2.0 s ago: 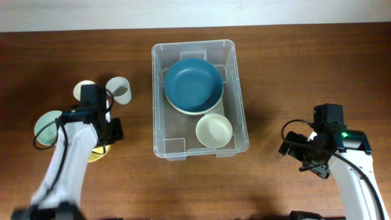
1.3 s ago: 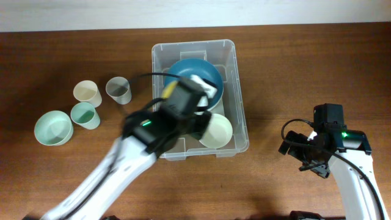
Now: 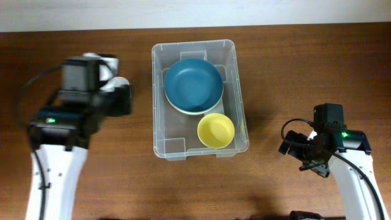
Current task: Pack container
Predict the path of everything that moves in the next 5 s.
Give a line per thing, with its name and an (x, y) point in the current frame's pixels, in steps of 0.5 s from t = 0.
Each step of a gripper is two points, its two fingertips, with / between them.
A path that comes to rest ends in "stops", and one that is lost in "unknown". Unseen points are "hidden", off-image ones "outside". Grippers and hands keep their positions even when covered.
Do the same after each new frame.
mint green bowl: hidden (54, 128) (56, 129) (60, 131) (50, 121) (126, 117) (203, 114) (217, 123) (216, 129) stops
robot's left gripper: (100, 91)/(130, 93) (34, 137)/(58, 117) (39, 155)/(57, 134) (53, 147)/(54, 146) (39, 136)/(39, 135) (77, 88)/(77, 88) (203, 102)/(203, 102) (202, 115)/(204, 116) (177, 101)/(198, 108) (63, 101)/(87, 88) (68, 125)/(88, 110)

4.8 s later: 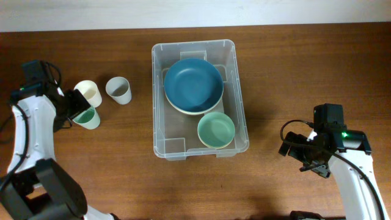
mint green cup: (86, 116) (87, 116) (99, 116) (141, 116) (180, 119) (179, 132) (176, 133) stops
robot's left gripper: (65, 123)/(86, 108) (73, 129)/(88, 118) (82, 126)/(82, 126) (104, 92)/(105, 92) (171, 119)/(171, 119) (170, 131)/(171, 131) (165, 124)/(174, 126) (106, 73)/(129, 73) (120, 89)/(138, 90) (129, 92)/(130, 92) (155, 85)/(156, 85)

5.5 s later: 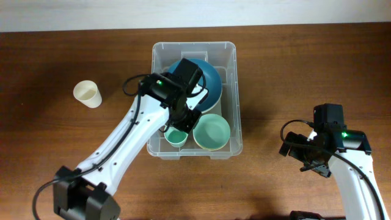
cream cup: (88, 94) (88, 94) hidden (88, 94) (89, 93) hidden hidden hidden (175, 128) stops
robot's left gripper: (187, 124)/(187, 124) (180, 125)/(190, 130) (103, 75)/(125, 76) (85, 86)/(107, 82) (103, 94)/(103, 94) (108, 79)/(109, 79) (183, 111)/(183, 111) (180, 126)/(188, 130) (165, 105)/(182, 112) (87, 93)/(106, 88) (91, 99)/(109, 94)
robot's right gripper: (283, 150)/(312, 165) (283, 150)/(312, 165) (283, 150)/(312, 165) (283, 150)/(312, 165) (283, 150)/(312, 165) (283, 150)/(312, 165) (283, 150)/(312, 165) (283, 150)/(312, 165) (290, 145)/(312, 156) (276, 133)/(276, 133) (234, 174)/(234, 173)

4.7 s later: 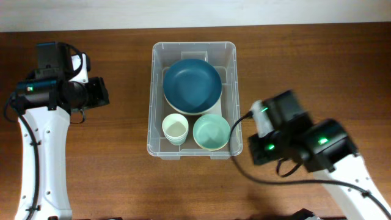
robot's left gripper: (89, 98)/(107, 93) (91, 99)/(109, 94) (91, 99)/(109, 94) (91, 99)/(109, 94) (91, 99)/(109, 94) (91, 99)/(109, 94) (93, 93)/(112, 89) (89, 71)/(124, 70) (86, 102)/(123, 102) (92, 131)/(128, 131) (92, 132)/(128, 132)
robot's right gripper: (252, 147)/(253, 147) (227, 172)/(228, 172) (231, 160)/(231, 160) (235, 155)/(235, 155) (270, 126)/(272, 126) (247, 133)/(247, 133) (257, 118)/(258, 118) (274, 64)/(306, 68) (287, 104)/(321, 111) (283, 130)/(316, 137) (284, 144)/(317, 151)

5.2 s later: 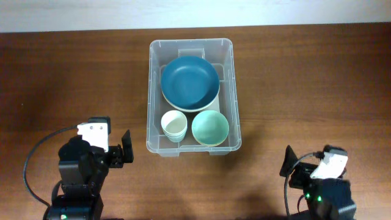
robot's left gripper: (92, 132)/(128, 132) (92, 132)/(128, 132) (93, 132)/(128, 132) (92, 132)/(128, 132) (98, 142)/(132, 142) (97, 133)/(133, 137) (102, 136)/(136, 142) stops
robot's right gripper: (288, 146)/(322, 153) (291, 127)/(324, 131) (279, 133)/(311, 133) stops

